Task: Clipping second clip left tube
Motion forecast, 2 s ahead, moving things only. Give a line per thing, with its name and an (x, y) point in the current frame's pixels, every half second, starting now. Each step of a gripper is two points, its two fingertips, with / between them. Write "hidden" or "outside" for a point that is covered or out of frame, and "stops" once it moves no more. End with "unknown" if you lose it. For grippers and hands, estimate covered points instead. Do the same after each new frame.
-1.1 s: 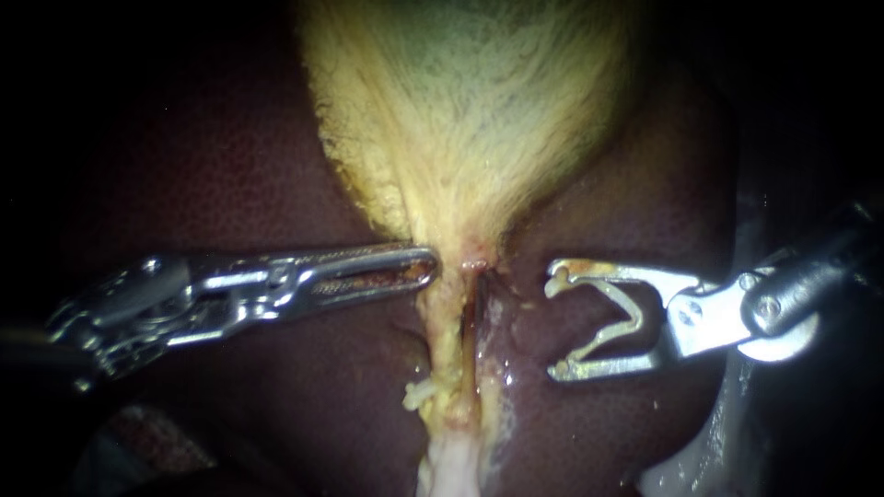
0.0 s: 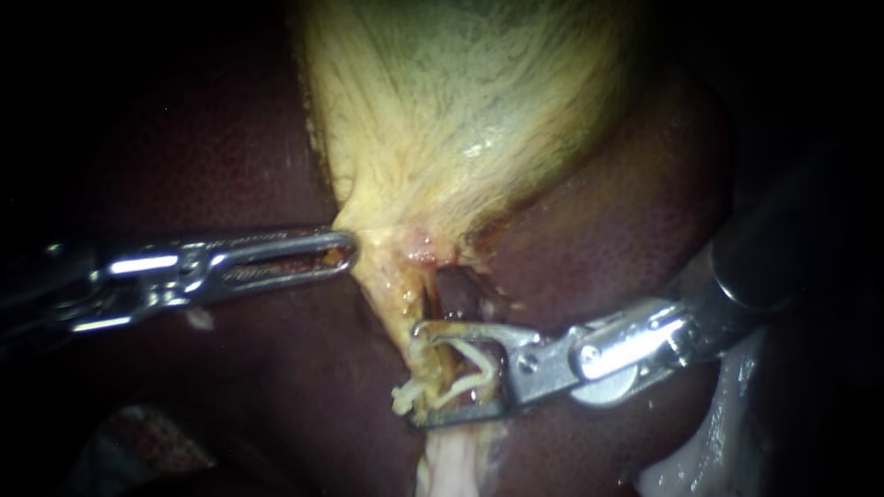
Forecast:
white surgical clip: (456, 373) (445, 370) (433, 371) (419, 384) (417, 384)
right gripper: (414, 330)/(416, 420) (412, 329)/(404, 414) (405, 333)/(393, 413) (385, 355)/(383, 417) (383, 374)/(383, 393)

